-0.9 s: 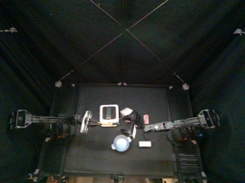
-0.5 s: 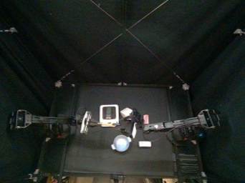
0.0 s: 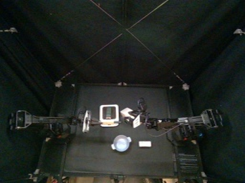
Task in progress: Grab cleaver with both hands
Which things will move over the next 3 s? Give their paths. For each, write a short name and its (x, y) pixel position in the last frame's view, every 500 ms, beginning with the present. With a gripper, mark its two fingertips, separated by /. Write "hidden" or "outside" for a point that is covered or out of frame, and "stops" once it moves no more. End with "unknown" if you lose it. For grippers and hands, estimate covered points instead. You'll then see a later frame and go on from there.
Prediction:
robot's right gripper: (123, 118)/(129, 113) (123, 117)/(128, 112) (119, 127)/(121, 119) (118, 125)/(120, 117) (118, 124)/(119, 119) stops

